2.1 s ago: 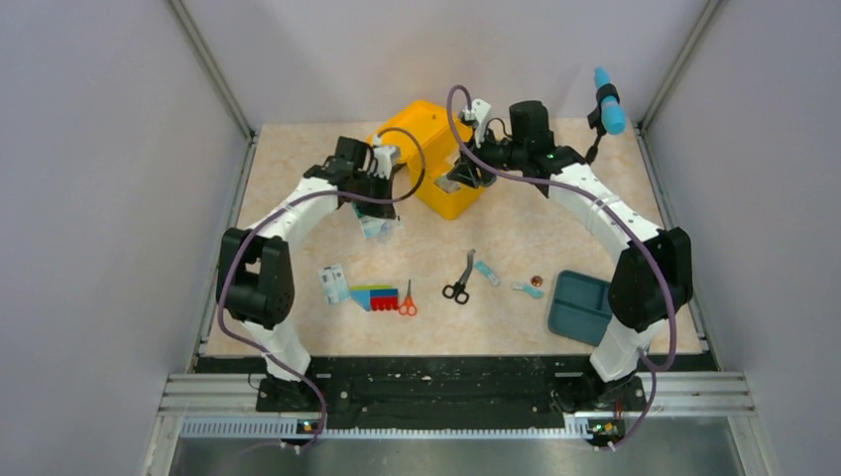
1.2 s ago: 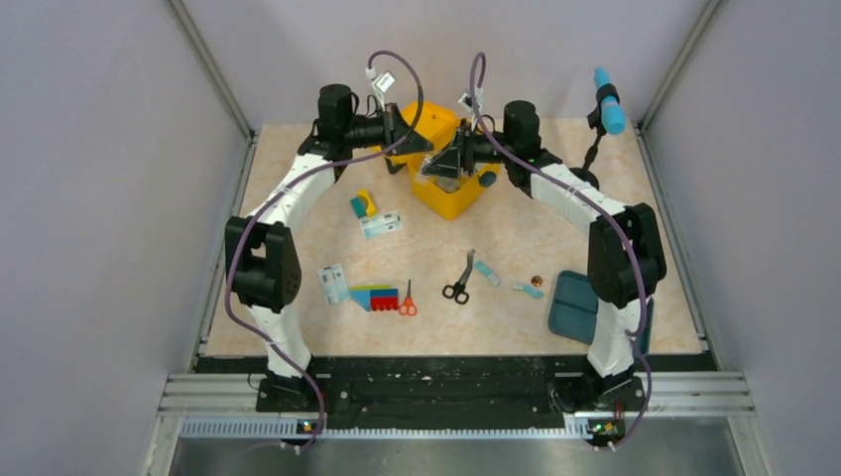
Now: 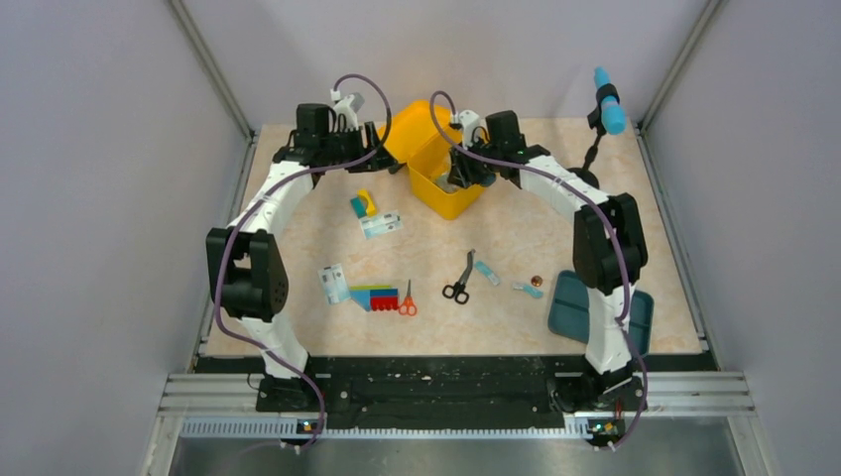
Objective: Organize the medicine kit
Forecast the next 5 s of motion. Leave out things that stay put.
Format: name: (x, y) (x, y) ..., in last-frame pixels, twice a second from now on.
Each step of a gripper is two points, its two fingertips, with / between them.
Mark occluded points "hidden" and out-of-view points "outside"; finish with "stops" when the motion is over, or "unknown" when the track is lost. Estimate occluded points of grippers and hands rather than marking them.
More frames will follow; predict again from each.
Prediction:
teal divided tray: (601, 312) (601, 312) (601, 312) (599, 313) (599, 314) (599, 316) (583, 287) (567, 258) (507, 180) (480, 148) (484, 144)
robot's left gripper: (382, 163)/(397, 162) (373, 170)/(392, 169) (369, 183)/(388, 184) (382, 176)/(400, 176) (381, 178)/(399, 178) (381, 178)/(399, 178) (381, 179)/(399, 179) (381, 179)/(399, 179) (375, 183)/(395, 183) (380, 174)/(396, 165) (412, 176)/(427, 167)
robot's right gripper: (448, 181)/(456, 174) (455, 179)/(468, 168) (522, 222)/(537, 210) (592, 291)/(604, 279) (595, 320)/(600, 307) (591, 313)/(594, 308) (590, 318)/(591, 317) (563, 256)/(563, 256) (497, 175)/(497, 174) (472, 147)/(472, 147) (477, 143)/(477, 142)

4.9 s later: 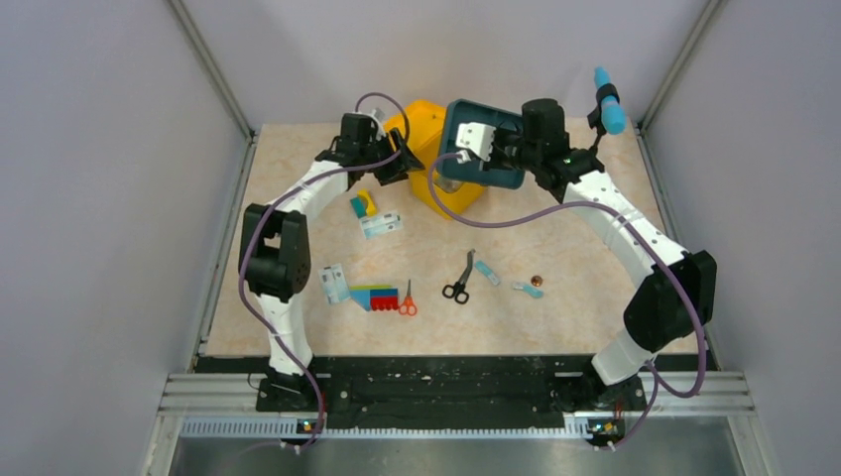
yellow medicine box: (438, 159) (439, 160) (447, 173) (450, 185) (444, 184) stops
teal divided tray: (484, 143) (485, 147) (481, 148) (467, 160) (454, 181) (450, 183) (450, 184) (454, 192) stops
small clear bag: (448, 181) (448, 184) (440, 198) (435, 209) hidden hidden hidden hidden hidden hidden hidden
robot's left gripper: (408, 176)/(423, 167) (418, 180)/(428, 176) (410, 188)/(417, 187) (372, 172)/(393, 170) (320, 157)/(340, 151) (324, 163)/(343, 156) (324, 168)/(343, 161) (324, 168)/(343, 161) (326, 175)/(344, 168) (327, 211)/(342, 207) (317, 273)/(334, 268)
robot's right gripper: (478, 145)/(478, 145) (480, 149)/(480, 148) (477, 149)/(477, 149) (455, 168)/(455, 167) (440, 187)/(440, 186) (437, 177)/(437, 177) (444, 187)/(443, 187) (447, 194)/(445, 191) (445, 187)/(442, 175) (479, 192)/(484, 173) (487, 219)/(500, 198)

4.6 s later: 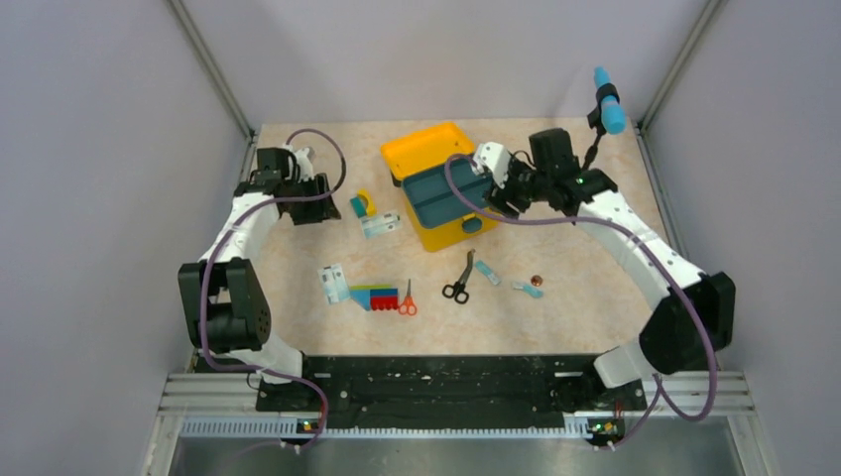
white and teal packet: (334, 283) (334, 283) (334, 283) (336, 284) (338, 283) (338, 268) (339, 254) (350, 218) (405, 164) (427, 168) (425, 183)
robot's left gripper: (322, 220)/(339, 217) (316, 282)/(333, 277) (319, 278)/(331, 275) (331, 269)/(331, 269) (326, 269)/(346, 266) (332, 285)/(344, 287) (339, 286)/(339, 286) (341, 216)/(341, 216) (395, 158)/(395, 158) (431, 165)/(431, 165) (424, 180)/(424, 180)
robot's right gripper: (490, 208)/(499, 184) (486, 217)/(499, 196) (483, 217)/(497, 197) (482, 218)/(496, 198) (476, 215)/(489, 196) (475, 214)/(489, 195) (475, 214)/(489, 195) (478, 212)/(492, 193) (501, 181)/(520, 168) (501, 188)/(520, 176) (502, 190)/(521, 178)

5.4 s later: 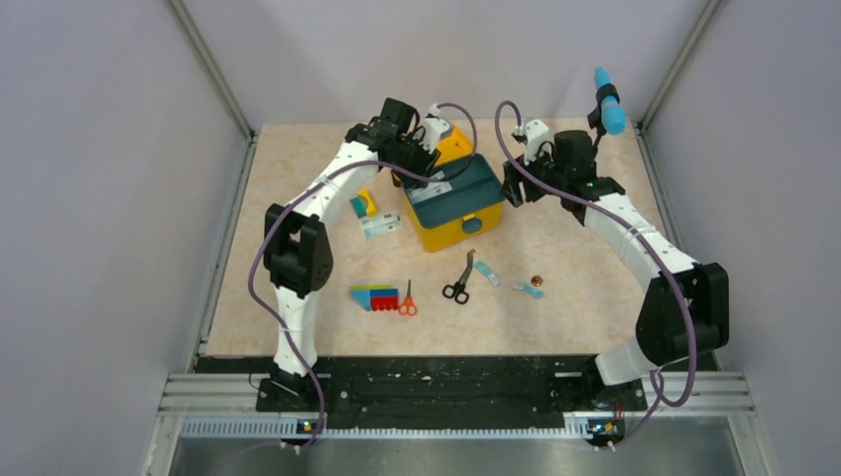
white and teal packet: (380, 225) (380, 225) (380, 225) (380, 225) (381, 226) (382, 229) (379, 242) stops
robot's left gripper: (420, 179)/(427, 186) (398, 173)/(412, 183) (386, 207)/(395, 215) (377, 221)/(383, 232) (373, 219)/(377, 228) (378, 232)/(378, 232) (361, 253)/(366, 259) (370, 231)/(380, 238) (410, 193)/(417, 197) (371, 225)/(376, 232) (368, 236)/(372, 243)

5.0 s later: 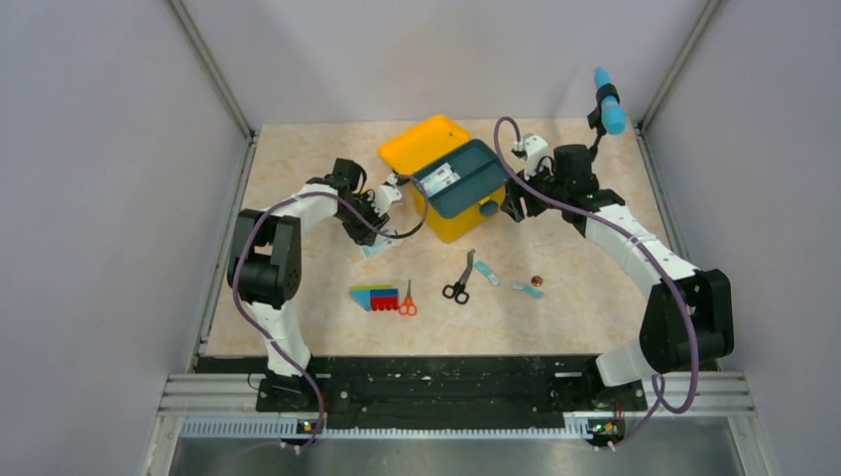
white and teal packet: (380, 243) (379, 248) (393, 202) (426, 175) (435, 171) (437, 171) (438, 173) stops
robot's left gripper: (368, 236)/(373, 243) (372, 243)/(372, 243) (378, 210)/(378, 210) (422, 170)/(422, 170) (425, 176)/(425, 176) (430, 179)/(431, 180) (424, 174)/(435, 179) (448, 164)/(448, 164) (446, 175)/(446, 175) (438, 142)/(447, 148) (394, 151)/(407, 155)
robot's right gripper: (503, 206)/(521, 194) (503, 206)/(521, 194) (503, 207)/(522, 195) (503, 208)/(521, 196) (503, 208)/(521, 196) (503, 208)/(521, 196) (503, 208)/(521, 196) (503, 208)/(521, 196) (503, 208)/(521, 196) (500, 212)/(517, 198) (487, 272)/(498, 254)

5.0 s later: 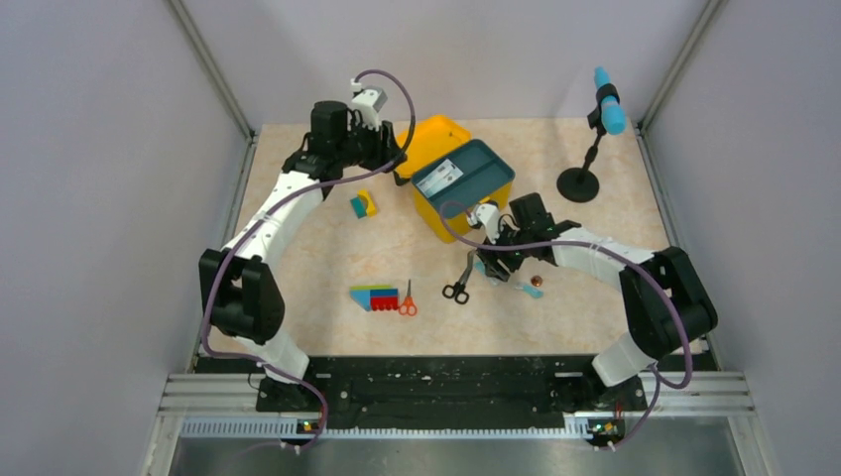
small blue sachet: (488, 272) (490, 272) (493, 271) (493, 271) (493, 271) (494, 266) (490, 196) (475, 161) stops
robot's left gripper: (393, 152)/(406, 156) (380, 162)/(393, 164) (377, 160)/(390, 162) (374, 155)/(388, 158) (370, 163)/(385, 166) stops
robot's right gripper: (487, 273)/(497, 255) (485, 269)/(487, 263) (494, 248)/(495, 246) (491, 251)/(495, 238) (487, 273)/(488, 263) (494, 265)/(494, 265) (491, 181)/(491, 180) (474, 158)/(473, 158) (474, 153)/(470, 143) (487, 165)/(492, 148) (507, 257)/(511, 250)

